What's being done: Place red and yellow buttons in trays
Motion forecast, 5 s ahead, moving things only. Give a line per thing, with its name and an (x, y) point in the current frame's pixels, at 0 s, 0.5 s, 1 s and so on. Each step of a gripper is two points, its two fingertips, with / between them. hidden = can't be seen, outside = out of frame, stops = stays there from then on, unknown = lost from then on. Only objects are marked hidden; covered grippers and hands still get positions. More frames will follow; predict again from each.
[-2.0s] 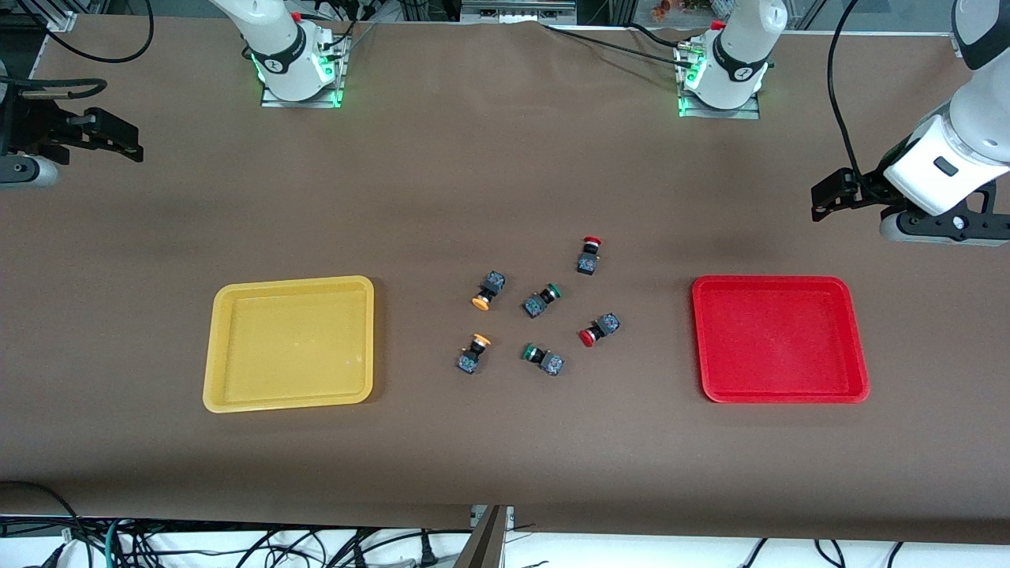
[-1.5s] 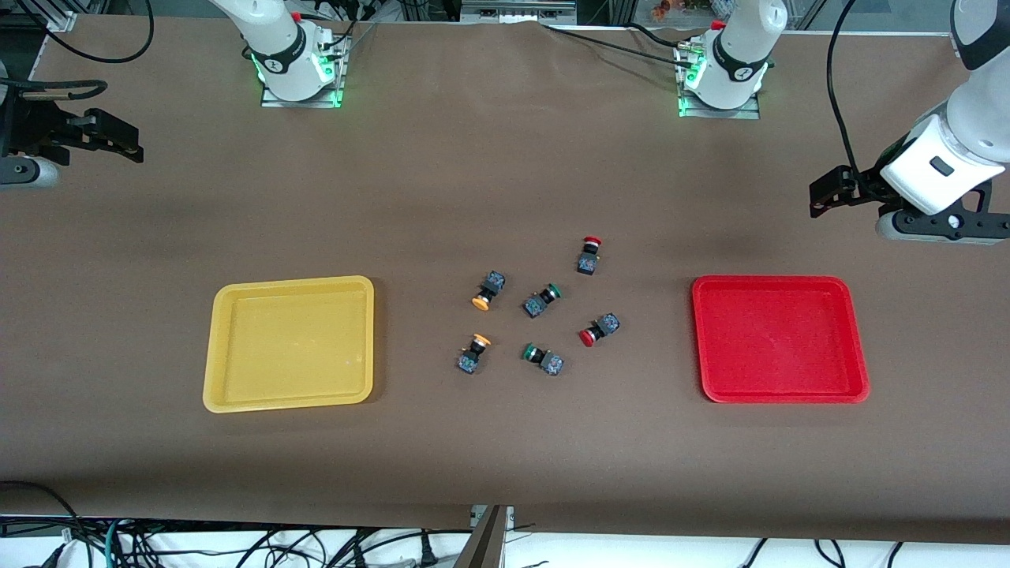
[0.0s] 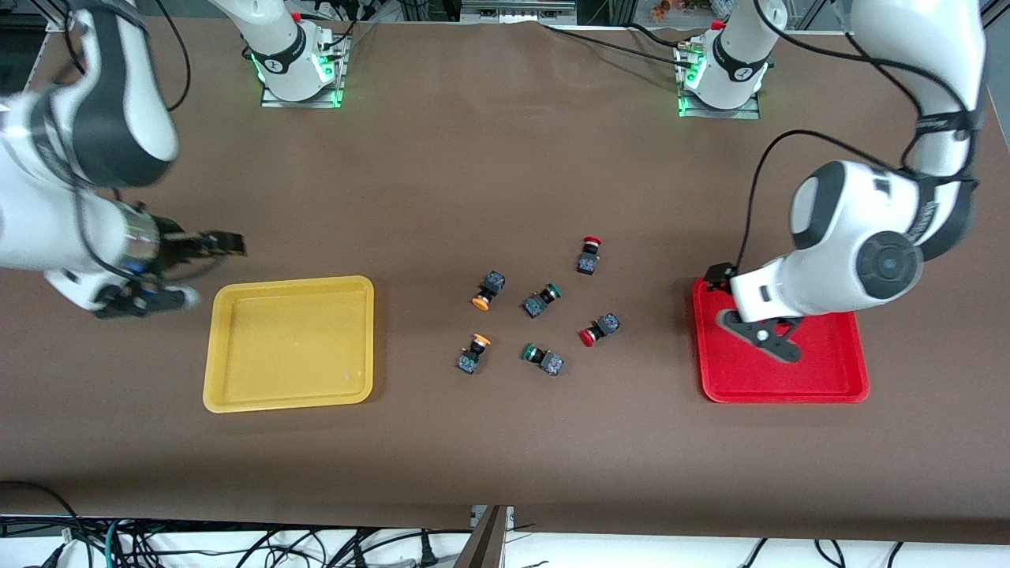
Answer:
yellow push button: (489, 290) (489, 290) (489, 290) (489, 291) (488, 292) (482, 294) (404, 306) (326, 318) (271, 323) hidden hidden
red push button: (600, 330) hidden hidden hidden hidden hidden hidden (750, 325) hidden hidden (745, 328)
robot's left gripper: (709, 287)/(752, 312) (636, 310)/(670, 342) (599, 319)/(628, 351) (589, 310)/(615, 342) (596, 320)/(610, 338) (644, 316)/(657, 330) (757, 315)/(769, 331) (747, 313)/(759, 331) (717, 297)/(745, 331) (615, 267)/(655, 285) (567, 255)/(608, 263)
robot's right gripper: (191, 257)/(242, 251) (324, 278)/(371, 286) (424, 278)/(463, 296) (458, 280)/(493, 299) (472, 280)/(506, 298) (481, 287)/(498, 296) (457, 296)/(474, 303) (323, 317)/(342, 319) (251, 323)/(269, 322) (231, 325)/(252, 324) (268, 341)/(311, 341)

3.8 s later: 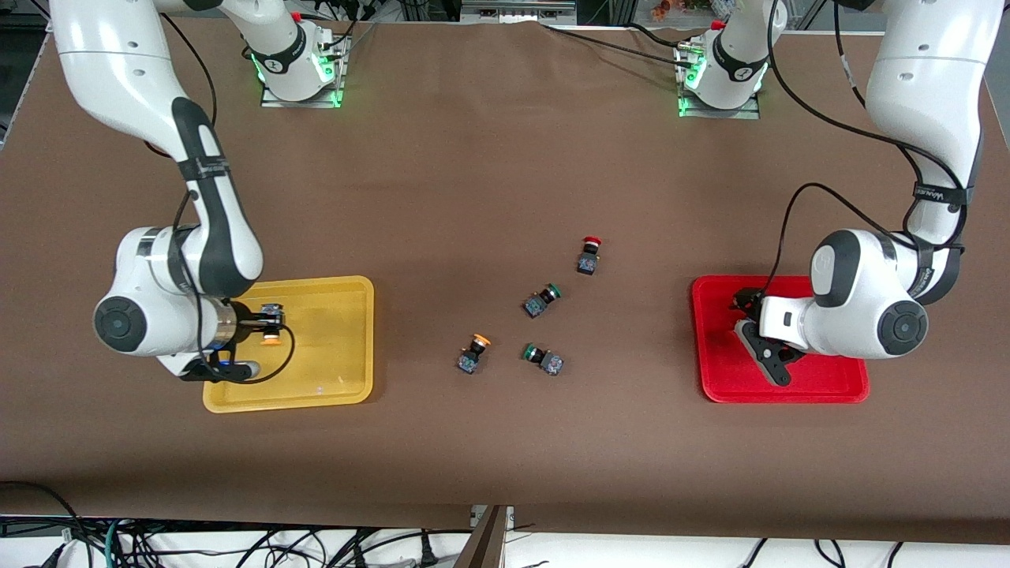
yellow push button: (271, 323) hidden hidden (243, 327) (243, 327) (243, 327) (243, 327) (243, 327) (243, 327) hidden hidden
yellow push button: (473, 353) (473, 353) (473, 353) (473, 353) (473, 353) (473, 353) (473, 353) (464, 352) (402, 342) (328, 342) (325, 341)
red push button: (589, 256) hidden hidden hidden hidden hidden hidden hidden hidden (795, 342) (795, 342)
robot's left gripper: (732, 306)/(756, 341) (649, 278)/(685, 302) (572, 253)/(614, 262) (566, 256)/(605, 264) (573, 258)/(593, 263) (614, 267)/(632, 271) (719, 292)/(737, 302) (787, 330)/(802, 345) (791, 335)/(809, 355) (787, 317)/(821, 352) (811, 240)/(864, 268)
robot's right gripper: (262, 323)/(280, 322) (235, 324)/(253, 323) (237, 339)/(277, 336) (342, 344)/(383, 355) (412, 347)/(449, 363) (444, 346)/(481, 361) (451, 354)/(482, 366) (456, 357)/(473, 364) (378, 350)/(399, 354) (312, 349)/(332, 349) (315, 347)/(334, 347)

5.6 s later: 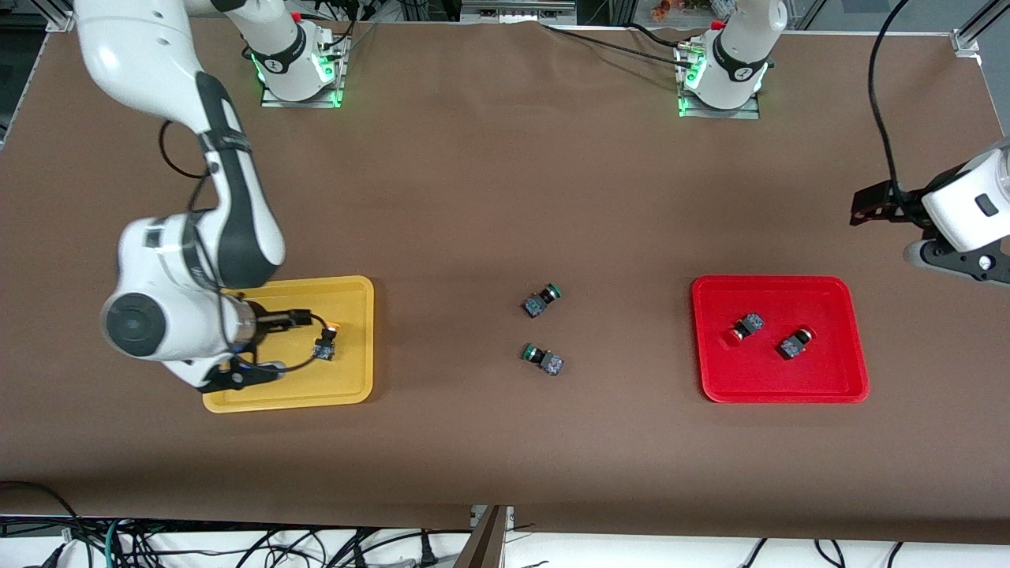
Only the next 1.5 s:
robot's left gripper: (853, 219)/(919, 234) (849, 198)/(914, 202) stops
robot's right gripper: (254, 328)/(301, 320) (173, 263)/(226, 254) (95, 204)/(158, 195) (56, 130)/(125, 121)

